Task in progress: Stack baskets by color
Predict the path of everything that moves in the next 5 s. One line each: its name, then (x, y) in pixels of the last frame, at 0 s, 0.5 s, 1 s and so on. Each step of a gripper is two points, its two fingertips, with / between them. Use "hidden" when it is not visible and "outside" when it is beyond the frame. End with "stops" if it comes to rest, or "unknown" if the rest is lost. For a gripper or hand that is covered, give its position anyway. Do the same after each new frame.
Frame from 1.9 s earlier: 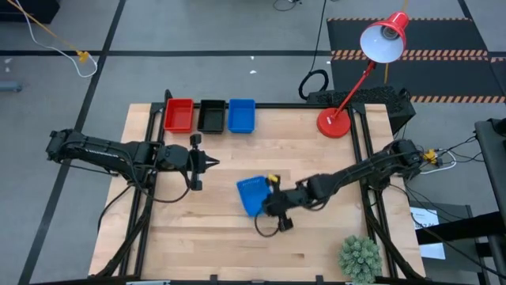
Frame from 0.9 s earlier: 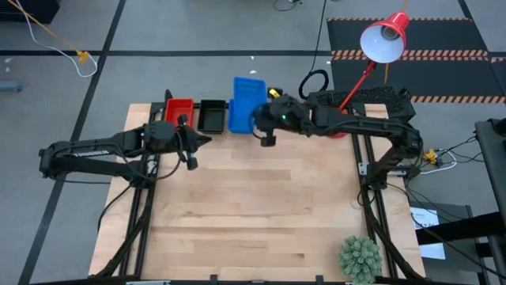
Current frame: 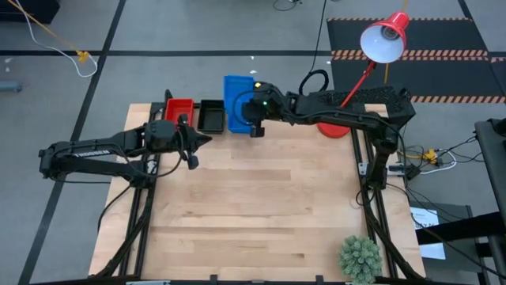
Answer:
blue plastic basket: (239, 96) (239, 108) (241, 115) stops
robot's left gripper: (211, 138)/(212, 139) (211, 138)/(212, 139) (211, 138)/(212, 139) (211, 138)/(212, 139) (214, 137)/(214, 138) (217, 147)/(218, 148) (217, 159)/(217, 160) (213, 167)/(213, 168) (212, 171)/(212, 172) (209, 166)/(209, 166) (207, 165)/(207, 165)
robot's right gripper: (244, 108)/(244, 108) (240, 120)/(240, 119) (241, 123)/(241, 123) (242, 128)/(242, 120) (257, 145)/(257, 136) (287, 161)/(287, 158) (302, 167)/(302, 167) (305, 176)/(305, 176) (308, 176)/(308, 176) (313, 174)/(313, 174) (317, 173)/(317, 173)

